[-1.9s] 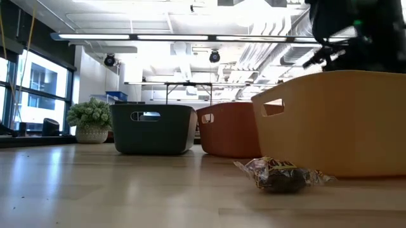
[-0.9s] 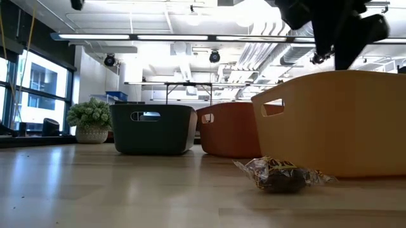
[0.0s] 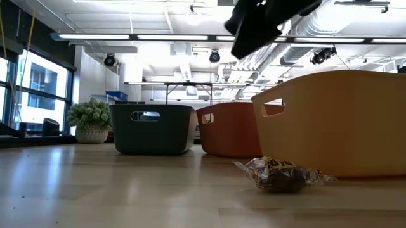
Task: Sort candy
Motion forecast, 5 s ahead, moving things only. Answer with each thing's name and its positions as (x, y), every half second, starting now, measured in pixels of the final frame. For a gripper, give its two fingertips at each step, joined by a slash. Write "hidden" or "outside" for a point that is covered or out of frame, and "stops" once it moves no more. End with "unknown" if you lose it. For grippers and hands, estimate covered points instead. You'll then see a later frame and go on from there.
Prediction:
yellow plastic bin: (339, 124) (339, 124) (339, 124) (344, 125) (346, 125) (346, 125) (349, 125) (333, 124) stops
brown candy in clear wrapper: (283, 175) (283, 175) (274, 175) (269, 172) (268, 171) (268, 171) (267, 170) (238, 145) (245, 55) (349, 66) hidden
robot's right gripper: (269, 22)/(239, 54) (300, 86)/(243, 109) (300, 180)/(259, 167) (260, 156)/(247, 152) (260, 146)/(255, 144) (256, 156)/(248, 152) (269, 185)/(262, 176) (240, 158)/(238, 157) (243, 57)/(242, 57) (348, 68)/(344, 68) (344, 83)/(348, 87)

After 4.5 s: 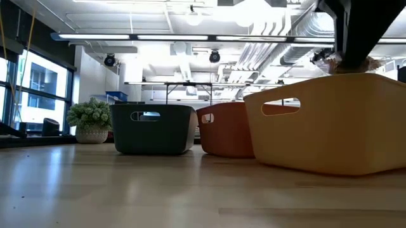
dark candy packet: hidden hidden hidden hidden hidden hidden hidden (278, 70) (303, 51) hidden hidden
robot's right gripper: (348, 68)/(344, 68) (344, 83)/(348, 87) (292, 55)/(306, 61) (284, 81)/(297, 81) (284, 132)/(294, 133) (288, 146)/(297, 146) (295, 145)/(296, 145) (281, 98)/(281, 98) (290, 55)/(290, 55) (326, 76)/(326, 81) (329, 88)/(333, 87)

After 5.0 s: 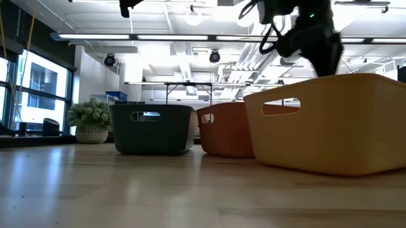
yellow plastic bin: (333, 124) (333, 124) (333, 124) (333, 124) (336, 124) (348, 126) (361, 127) (370, 128) (366, 127) (363, 127) (348, 126)
robot's left gripper: outside outside outside outside outside outside outside stops
robot's right gripper: (329, 88)/(333, 87) (342, 124)/(356, 122) (353, 144)/(372, 143) (360, 153)/(372, 153) (303, 116)/(305, 117) (304, 61)/(306, 67) (361, 79)/(370, 91) outside (391, 97)/(399, 96) outside outside

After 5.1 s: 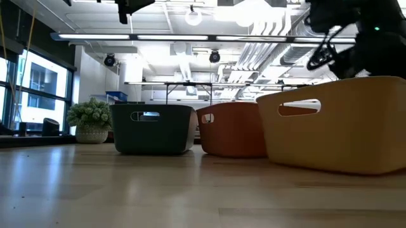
yellow plastic bin: (341, 125) (341, 125) (355, 85) (358, 82) (358, 112) (358, 124) stops
pinkish red candy packet: hidden hidden hidden hidden (344, 98) (245, 80) (178, 88) hidden hidden hidden hidden
robot's left gripper: (155, 0)/outside (155, 0)/outside (155, 0)/outside (155, 0)/outside outside outside outside outside outside stops
robot's right gripper: outside outside outside outside (395, 110)/(395, 110) (214, 59)/(214, 59) (175, 75)/(177, 78) (209, 80)/(215, 85) (304, 118)/(315, 118) (342, 153)/(356, 152) (328, 146)/(329, 146)

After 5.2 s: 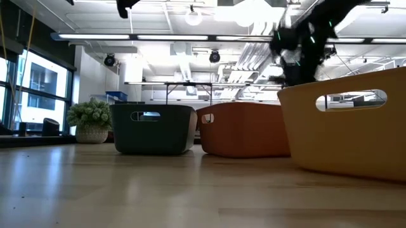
yellow plastic bin: (358, 124) (358, 124) (358, 124) (358, 124) (362, 121) (370, 115) (375, 114) (377, 121) (333, 125) (277, 128) (254, 129)
red plastic bin: (253, 129) (253, 129) (253, 129) (253, 129) (253, 129) (253, 129) (253, 129) (253, 129) (239, 130) (221, 131) (214, 131)
dark green plastic bin: (153, 129) (153, 129) (153, 129) (153, 129) (153, 129) (153, 129) (153, 129) (153, 129) (147, 129) (140, 129) (138, 129)
robot's right gripper: (296, 117)/(296, 117) (208, 58)/(208, 58) (173, 64)/(174, 68) (204, 29)/(210, 47) outside outside outside outside outside (291, 121)/(301, 122) outside

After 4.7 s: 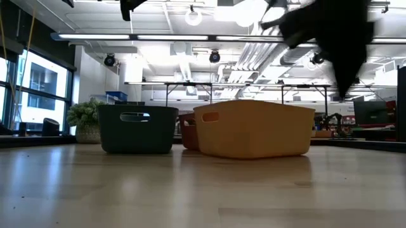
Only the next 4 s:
robot's right gripper: (331, 102)/(335, 104) outside outside outside (237, 33)/(237, 33) (154, 57)/(155, 58) (152, 35)/(161, 46) (200, 36)/(207, 41) outside/(257, 0)

